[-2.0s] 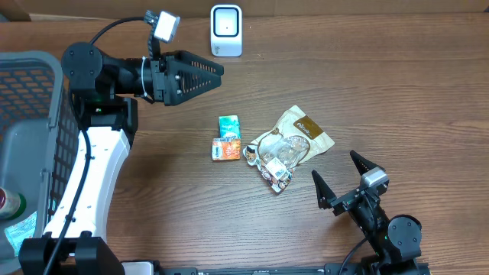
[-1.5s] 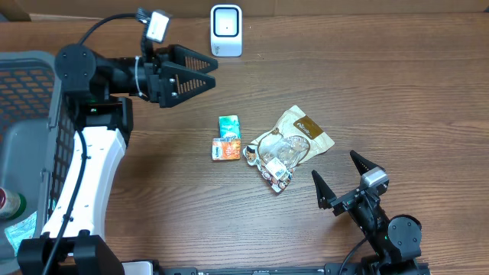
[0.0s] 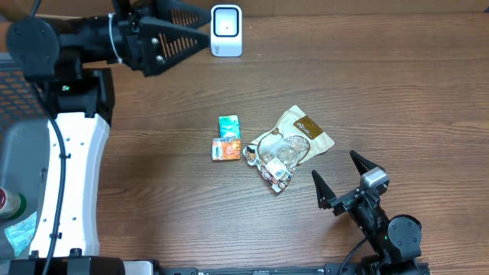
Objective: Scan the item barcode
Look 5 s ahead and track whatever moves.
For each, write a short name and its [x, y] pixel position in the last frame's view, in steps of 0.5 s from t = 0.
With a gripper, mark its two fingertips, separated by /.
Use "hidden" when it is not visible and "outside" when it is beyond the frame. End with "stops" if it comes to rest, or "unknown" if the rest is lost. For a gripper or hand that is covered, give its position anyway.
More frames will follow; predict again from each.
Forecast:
robot's left gripper: [208, 18]/[206, 37] [191, 38]/[200, 14] [180, 77]/[212, 66] [132, 73]/[187, 81] outside/[8, 121] outside [16, 220]/[33, 191] [19, 210]/[33, 191] [23, 195]/[39, 174] [10, 193]/[27, 169] [28, 228]/[43, 205]

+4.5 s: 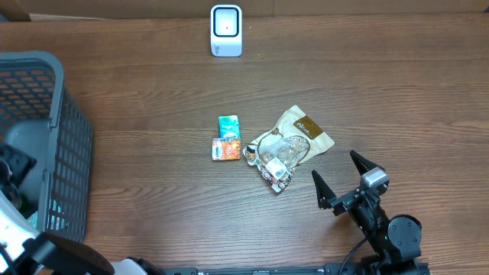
teal plastic packet: [32, 228] [32, 228] hidden hidden [43, 219] stops
robot's left gripper: [10, 193]/[27, 169] [28, 228]/[43, 205] [37, 228]/[52, 207] [46, 218]/[46, 218] [25, 219]/[42, 197] [42, 217]/[56, 198] [48, 208]/[50, 207] [52, 210]/[52, 210] [18, 188]/[18, 188] outside outside

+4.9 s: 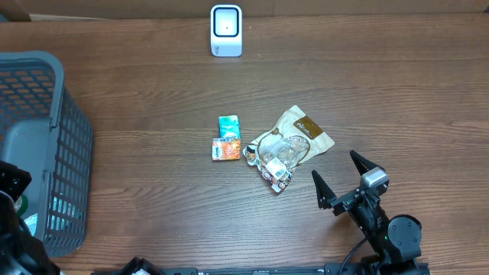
teal plastic packet: [47, 218] [47, 218] [47, 218] [47, 218] [47, 218] [47, 218] [47, 218] [47, 218] [47, 218] [44, 216] [41, 211]
robot's left gripper: outside [4, 197]/[13, 179] [37, 216]/[47, 198] [49, 224]/[62, 202] [48, 222]/[57, 208] [51, 208]/[51, 208] outside [34, 205]/[46, 185] [46, 225]/[63, 203] [48, 211]/[49, 211] [4, 178]/[4, 177]

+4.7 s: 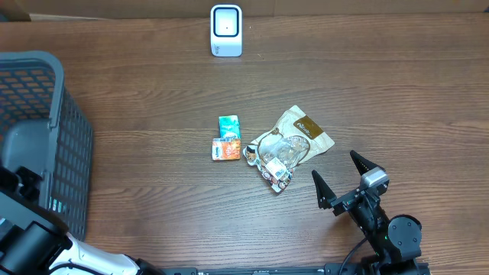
teal plastic packet: [42, 215] [40, 208] [41, 209] [41, 211] [42, 212] [42, 212] [48, 215] [51, 217] stops
robot's left gripper: [41, 206]/[41, 206] [4, 190]/[15, 173] [25, 200]/[51, 179] [35, 201]/[65, 184] [54, 195]/[54, 195] [21, 185]/[32, 175] [60, 202]/[81, 183] [66, 203]/[66, 203] [36, 203]/[53, 184] [27, 220]/[51, 181] [22, 228]/[37, 185]

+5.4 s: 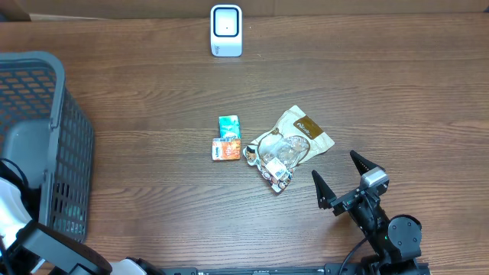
teal plastic packet: [54, 219] [53, 221] [49, 222] [28, 192] [25, 119] [126, 98] [171, 134] [183, 140] [189, 144] stops
robot's left gripper: [58, 246]/[67, 206] [58, 254]/[65, 216] [58, 235]/[58, 234] [25, 196]/[25, 196] [6, 117]/[6, 117] [127, 103]/[128, 103] [170, 131]/[171, 130] [161, 127]/[199, 125] [63, 61]/[116, 46] outside outside/[11, 157]

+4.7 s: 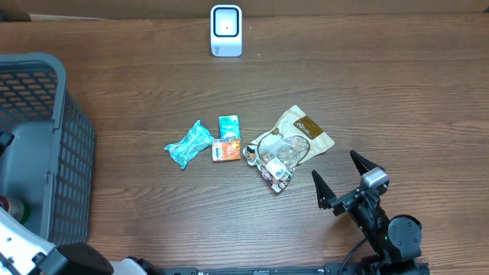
jar with green lid: [11, 211] [11, 211] [11, 211] [11, 211] [8, 190] [2, 154] [50, 137] [111, 125] [152, 119] [163, 124] [178, 124]
robot's left gripper: outside/[3, 143] outside/[8, 166] outside outside/[16, 203] outside/[7, 211] outside outside/[4, 82] [99, 113]/[119, 105] [135, 120]/[153, 115] [152, 121]/[167, 118] [166, 122]/[198, 121]

